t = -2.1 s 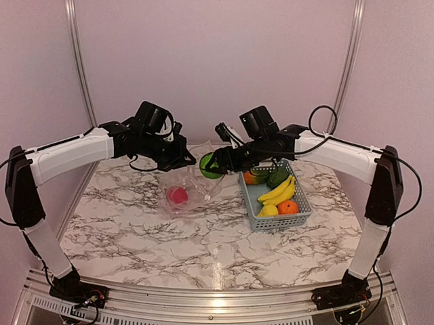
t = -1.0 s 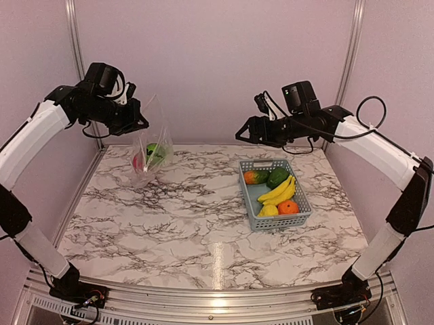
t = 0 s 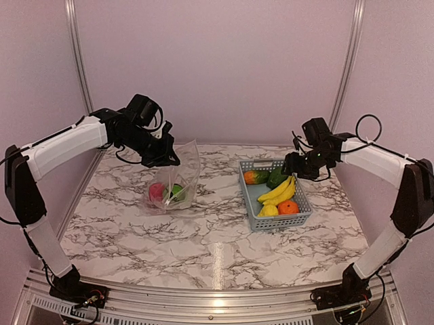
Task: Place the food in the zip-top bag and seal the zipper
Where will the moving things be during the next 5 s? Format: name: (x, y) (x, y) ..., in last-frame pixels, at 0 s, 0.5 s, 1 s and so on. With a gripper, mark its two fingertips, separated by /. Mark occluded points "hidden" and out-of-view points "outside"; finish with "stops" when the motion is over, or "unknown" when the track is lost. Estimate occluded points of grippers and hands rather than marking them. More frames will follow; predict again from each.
orange: (288, 209) (288, 209) (288, 209) (289, 210) (290, 207) (271, 168) (225, 150) (198, 165) (193, 183) (184, 186) (188, 194)
robot's left gripper: (178, 163)/(178, 163) (179, 164)/(179, 164) (179, 165)/(179, 165) (181, 167)/(181, 167) (182, 168)/(182, 168) (183, 169)/(183, 169) (185, 164)/(185, 164) (185, 164)/(185, 164) (185, 165)/(185, 165) (171, 157)/(171, 157) (179, 162)/(179, 162)
robot's right gripper: (282, 172)/(297, 175) (280, 186)/(296, 188) (277, 202)/(295, 201) (278, 211)/(295, 210) (281, 210)/(297, 208) (266, 169)/(282, 168) (214, 137)/(227, 138) (190, 158)/(201, 159) (189, 157)/(208, 157) (237, 134)/(259, 137) (256, 171)/(275, 171)

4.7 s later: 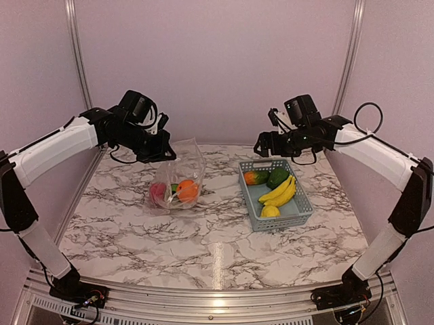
clear zip-top bag: (178, 179) (179, 184) (179, 187) (179, 187) (179, 187) (179, 187) (180, 186) (180, 186) (181, 186) (162, 154) (146, 127)
red apple: (159, 192) (159, 191) (160, 191) (160, 191) (160, 191) (160, 191) (160, 191) (160, 191) (159, 192) (152, 168) (146, 150)
small green striped watermelon: (174, 193) (176, 195) (176, 197) (176, 197) (176, 197) (176, 197) (175, 196) (175, 196) (175, 198) (161, 167) (150, 143)
orange: (187, 191) (189, 196) (190, 198) (190, 198) (190, 198) (190, 198) (191, 197) (191, 197) (193, 196) (174, 157) (158, 123)
yellow pear-shaped fruit: (270, 213) (270, 213) (270, 213) (269, 213) (269, 212) (263, 185) (221, 154) (197, 152) (198, 167) (172, 149) (149, 135)
robot's left gripper: (174, 157)/(174, 157) (179, 168)/(179, 168) (179, 172)/(179, 172) (179, 172)/(179, 172) (179, 172)/(179, 172) (181, 172)/(181, 172) (184, 169)/(184, 169) (185, 169)/(185, 169) (186, 166)/(186, 166) (185, 164)/(185, 164) (136, 109)/(136, 109)
robot's right gripper: (255, 150)/(276, 150) (260, 189)/(279, 187) (261, 204)/(280, 203) (258, 215)/(276, 213) (262, 214)/(275, 214) (260, 184)/(273, 185) (219, 148)/(231, 150) (192, 145)/(204, 144) (199, 166)/(212, 159) (184, 173)/(208, 159) (255, 125)/(281, 126)

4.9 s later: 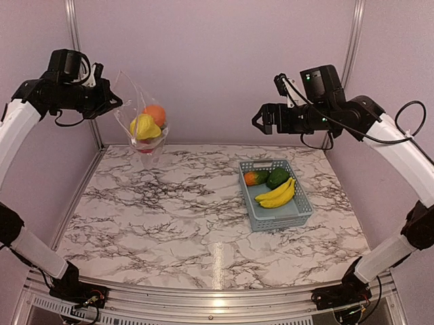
clear zip-top bag: (142, 121) (178, 181) (186, 194) (186, 194) (186, 194) (186, 194) (187, 194) (187, 194) (187, 194) (188, 195) (190, 196)
red apple: (144, 144) (159, 202) (162, 215) stops
small green striped watermelon: (147, 135) (176, 200) (182, 213) stops
orange: (154, 116) (190, 181) (197, 193) (197, 193) (197, 194) (198, 194) (198, 194) stops
yellow pear-shaped fruit: (144, 127) (186, 196) (195, 211) (196, 211) (196, 211) (196, 211) (196, 211) (196, 211) stops
robot's left gripper: (124, 105)/(124, 105) (175, 157)/(175, 157) (181, 162)/(181, 162) (183, 161)/(183, 161) (183, 163)/(183, 163) (184, 163)/(184, 163) (185, 163)/(185, 163) (185, 163)/(185, 163) (186, 164)/(186, 164) (187, 164)/(187, 164) (190, 165)/(190, 165)
robot's right gripper: (251, 123)/(277, 123) (273, 161)/(295, 162) (289, 173)/(306, 174) (283, 179)/(296, 179) (281, 178)/(293, 177) (281, 180)/(295, 179) (281, 180)/(293, 179) (279, 183)/(291, 183) (281, 188)/(292, 188) (289, 179)/(291, 179) (292, 176)/(296, 177)

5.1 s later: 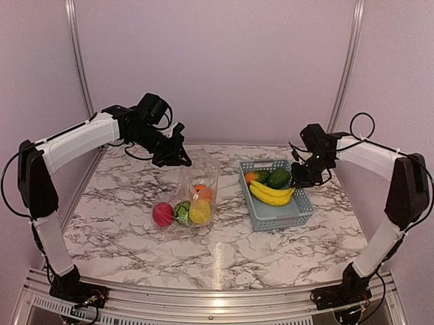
clear zip-top bag: (191, 196) (191, 196) (191, 196) (191, 196) (194, 199) (196, 201) (198, 202) (203, 199) (202, 200) (192, 155) (186, 168)
red apple: (163, 214) (163, 214) (163, 214) (163, 214) (164, 214) (165, 213) (167, 213) (174, 211) (172, 212) (183, 184) (173, 188)
small green striped watermelon: (184, 213) (184, 213) (184, 213) (184, 213) (186, 213) (188, 213) (189, 212) (196, 211) (194, 214) (200, 176) (188, 190)
orange: (201, 195) (201, 195) (202, 195) (202, 195) (204, 197) (205, 199) (207, 198) (214, 197) (211, 198) (201, 148) (194, 169)
yellow pear-shaped fruit: (200, 212) (200, 212) (200, 212) (201, 212) (205, 214) (207, 216) (209, 216) (214, 213) (214, 216) (208, 168) (198, 186)
yellow banana bunch: (271, 194) (271, 194) (271, 193) (273, 191) (256, 154) (236, 150) (246, 160) (229, 175) (208, 191) (184, 160) (177, 174)
robot's left gripper: (191, 165)/(191, 165) (191, 165)/(191, 165) (191, 165)/(191, 165) (191, 165)/(191, 165) (198, 167)/(198, 167) (210, 170)/(210, 170) (215, 170)/(215, 170) (222, 168)/(222, 168) (221, 167)/(221, 167) (178, 126)/(178, 126) (170, 136)/(170, 136)
robot's right gripper: (291, 186)/(296, 186) (290, 190)/(296, 191) (286, 189)/(290, 190) (288, 188)/(289, 188) (276, 147)/(277, 147) (256, 135)/(257, 135) (266, 148)/(267, 147) (244, 162)/(245, 162) (217, 172)/(230, 172) (259, 133)/(271, 140) (268, 150)/(281, 155)

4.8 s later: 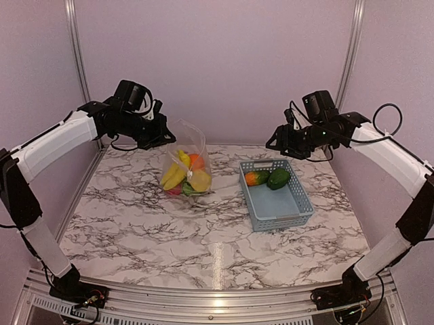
clear zip-top bag: (186, 165) (187, 177) (187, 184) (188, 188) (186, 190) (186, 191) stops
red apple: (174, 187) (171, 191) (169, 194) (170, 194) (170, 194) stops
small green striped watermelon: (192, 186) (178, 198) (170, 206) stops
orange: (195, 164) (193, 181) (191, 192) (192, 192) (192, 194) (192, 195) (193, 196) stops
yellow pear-shaped fruit: (200, 180) (193, 198) (189, 209) (191, 210) (192, 210) stops
yellow banana bunch: (176, 172) (180, 179) (183, 184) (185, 184) (186, 185) (186, 186) stops
green bell pepper: (278, 178) (278, 178) (278, 178) (278, 178) (281, 188) (278, 203) (277, 210) (277, 211) (278, 210) (274, 197) (254, 172)
robot's left gripper: (174, 138)/(174, 138) (184, 145)/(184, 145) (195, 156)/(195, 156) (194, 164)/(194, 164) (190, 170)/(190, 170) (191, 172)/(191, 172) (192, 172)/(192, 172) (194, 175)/(194, 175) stops
robot's right gripper: (267, 146)/(280, 152) (273, 162)/(286, 166) (275, 168)/(288, 171) (271, 163)/(283, 164) (271, 175)/(282, 175) (254, 190)/(268, 187) (259, 188)/(278, 183) (264, 208)/(284, 199) (266, 218)/(285, 210) (268, 208)/(285, 203) (243, 166)/(258, 166)

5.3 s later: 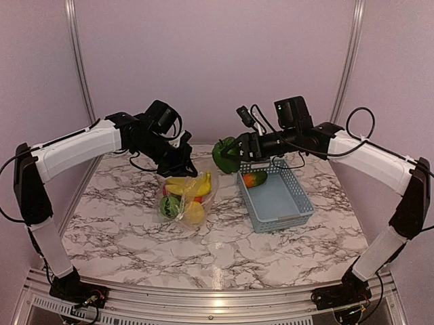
clear zip-top bag: (189, 194) (189, 194) (189, 195) (190, 194) (190, 194) (190, 194) (192, 192) (198, 185) stops
red apple: (173, 192) (173, 192) (174, 191) (174, 191) (174, 191) (174, 191) (175, 192) (183, 195) stops
small green striped watermelon: (171, 207) (171, 207) (172, 207) (172, 207) (172, 207) (172, 207) (175, 207) (188, 210) stops
orange: (194, 199) (194, 199) (194, 199) (194, 200) (194, 200) (194, 200) (196, 199) (206, 195) stops
yellow pear-shaped fruit: (194, 213) (194, 213) (195, 213) (195, 213) (195, 213) (195, 213) (197, 212) (209, 206) stops
green bell pepper: (227, 155) (206, 165) (207, 181) (206, 185) (205, 185) (205, 185) (206, 187) (201, 180) (199, 184) stops
robot's left gripper: (196, 175)/(196, 175) (199, 174)/(199, 174) (201, 172)/(201, 172) (198, 168)/(198, 168) (197, 167)/(197, 167) (197, 167)/(197, 167) (195, 169)/(195, 169) (187, 159)/(193, 155) (173, 163)/(183, 158) (176, 180)/(183, 177) (188, 172)/(188, 172)
robot's right gripper: (222, 155)/(232, 155) (204, 165)/(210, 164) (203, 182)/(210, 180) (202, 181)/(211, 178) (215, 159)/(232, 157) (221, 185)/(230, 184) (222, 190)/(222, 190) (219, 172)/(219, 172) stops

